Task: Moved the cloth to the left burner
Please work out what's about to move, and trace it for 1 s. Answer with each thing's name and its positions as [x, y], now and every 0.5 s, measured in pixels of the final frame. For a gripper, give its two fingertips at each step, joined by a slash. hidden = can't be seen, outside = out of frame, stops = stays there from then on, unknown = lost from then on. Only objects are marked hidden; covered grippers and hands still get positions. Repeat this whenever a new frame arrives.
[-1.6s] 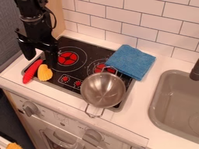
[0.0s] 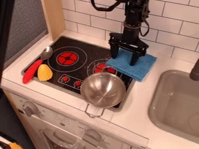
blue folded cloth: [132, 62] [117, 57] [93, 51]
black robot gripper: [114, 58]/[132, 65] [99, 53]/[116, 59] [76, 46]/[92, 52]

